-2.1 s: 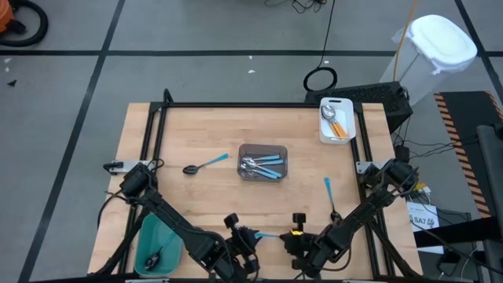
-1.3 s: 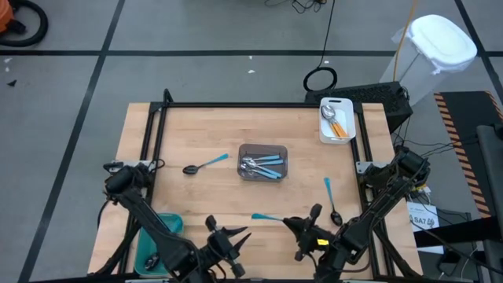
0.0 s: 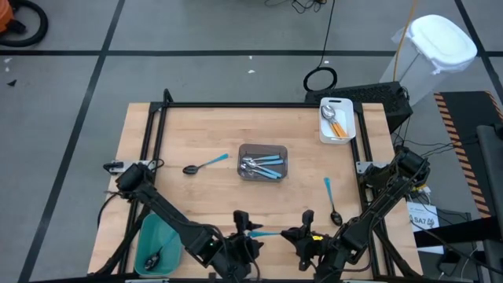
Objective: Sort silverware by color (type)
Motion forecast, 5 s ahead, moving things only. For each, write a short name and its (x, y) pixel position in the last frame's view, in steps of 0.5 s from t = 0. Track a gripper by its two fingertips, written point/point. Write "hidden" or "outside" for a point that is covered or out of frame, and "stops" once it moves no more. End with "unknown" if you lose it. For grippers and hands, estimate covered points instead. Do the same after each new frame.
black spoon with blue handle: (272, 233) (271, 233) (272, 233) (272, 233) (272, 232) (252, 233) (213, 243) (172, 258) (165, 252) (165, 242) (160, 240)
robot's left gripper: (263, 225)/(264, 242) (263, 227)/(263, 238) (261, 224)/(262, 233) (261, 225)/(261, 232) (260, 229)/(260, 232) (239, 229)/(239, 233) (194, 240)/(193, 244) (150, 253)/(149, 257) (149, 249)/(147, 253) (147, 227)/(144, 231) (144, 226)/(141, 229)
robot's right gripper: (282, 232)/(282, 231) (281, 231)/(281, 230) (280, 233)/(280, 232) (280, 233)/(280, 232) (280, 234)/(280, 232) (281, 243)/(281, 234) stops

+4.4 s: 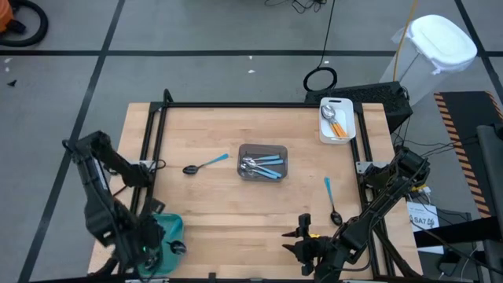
robot's left gripper: (152, 231)/(150, 235) (143, 225)/(140, 229) (153, 229)/(148, 235) (156, 226)/(152, 234) (198, 191)/(199, 199) (209, 162)/(210, 170) (205, 152)/(208, 158) (201, 159)/(204, 165) (202, 163)/(204, 168) (204, 165)/(205, 167) (205, 167)/(205, 167)
robot's right gripper: (283, 244)/(282, 235) (283, 243)/(283, 234) (284, 243)/(283, 234) (284, 243)/(283, 234) (285, 240)/(285, 232) (290, 234)/(289, 226) (299, 228)/(298, 220) stops

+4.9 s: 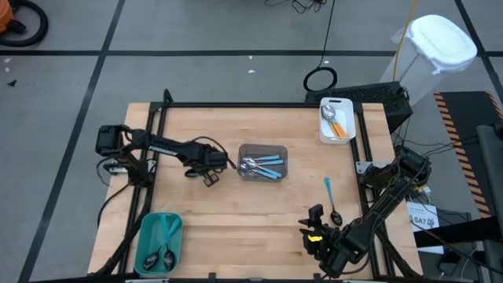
black spoon with blue handle: (206, 166) (205, 169) (207, 173) (196, 192) (183, 207) (174, 222) (172, 233) (168, 241) stops
robot's left gripper: (205, 166)/(205, 167) (202, 170)/(202, 170) (205, 175)/(205, 175) (193, 197)/(194, 197) (181, 213)/(181, 214) (171, 229)/(171, 229) (169, 238)/(170, 238) (164, 247)/(164, 247) (161, 248)/(161, 248) (152, 246)/(152, 246) (159, 245)/(159, 246)
robot's right gripper: (300, 227)/(299, 220) (300, 227)/(299, 219) (299, 226)/(298, 219) (298, 227)/(297, 220) (292, 229)/(291, 222) (289, 226)/(288, 218) (290, 229)/(289, 221) stops

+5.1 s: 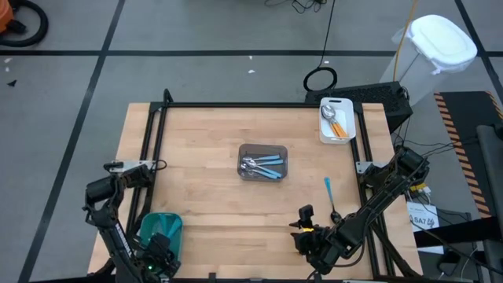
black spoon with blue handle: (332, 203) (332, 203) (332, 203) (332, 203) (332, 203) (332, 203) (332, 202) (330, 201) (324, 205) (314, 213) (302, 222)
robot's left gripper: (159, 248)/(159, 248) (156, 242)/(159, 244) (167, 241)/(172, 245) (201, 227)/(206, 232) (222, 230)/(226, 236) (229, 238)/(233, 244) (233, 237)/(237, 242) (233, 238)/(237, 243) (233, 237)/(237, 243) (235, 238)/(238, 244) (248, 241)/(251, 247)
robot's right gripper: (291, 232)/(289, 224) (290, 231)/(289, 223) (291, 231)/(290, 223) (315, 217)/(318, 209) (330, 198)/(336, 192) (328, 198)/(335, 192) (327, 201)/(334, 196) (327, 205)/(331, 202) (325, 207)/(326, 207) (316, 214)/(316, 214) (302, 221)/(302, 221)

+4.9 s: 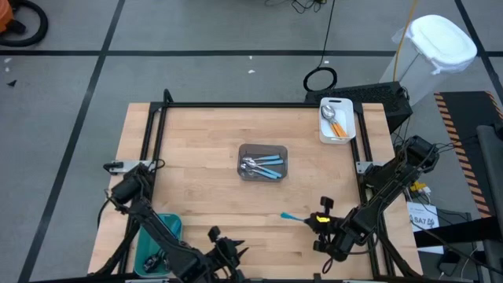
black spoon with blue handle: (304, 221) (296, 227) (288, 223) (287, 223) (287, 223) (286, 222) (280, 219) (261, 223) (238, 233) (216, 247) (200, 258)
robot's left gripper: (245, 241)/(248, 248) (262, 243)/(265, 250) (270, 222)/(274, 238) (274, 216)/(278, 232) (275, 219)/(278, 229) (276, 222)/(277, 225) (268, 222)/(269, 225) (249, 229)/(251, 232) (224, 240)/(226, 243) (199, 256)/(201, 259) (181, 267)/(183, 270)
robot's right gripper: (305, 220)/(305, 220) (295, 226)/(295, 226) (289, 222)/(288, 222) (287, 221)/(287, 221) (287, 222)/(287, 222) (287, 223)/(287, 222) (287, 227)/(287, 218) stops

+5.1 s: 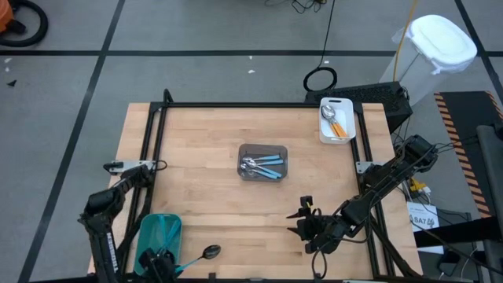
black spoon with blue handle: (196, 260) (207, 247) (178, 232) (162, 236) (157, 238) (159, 241) (161, 244) stops
robot's left gripper: (180, 266)/(182, 270) (188, 252)/(190, 256) (160, 236)/(162, 239) (146, 241)/(148, 244) (147, 239)/(149, 241) (150, 236)/(156, 240) (154, 234)/(160, 239) (187, 222)/(190, 226) (225, 208)/(225, 208) (265, 206)/(265, 206) (280, 206)/(280, 206)
robot's right gripper: (287, 227)/(286, 218) (287, 227)/(286, 218) (287, 227)/(287, 218) (287, 227)/(287, 218) (287, 227)/(287, 218) (287, 227)/(287, 218) (287, 227)/(287, 218) (287, 225)/(287, 216) (297, 215)/(297, 214) (303, 207)/(303, 207) (310, 201)/(310, 201)

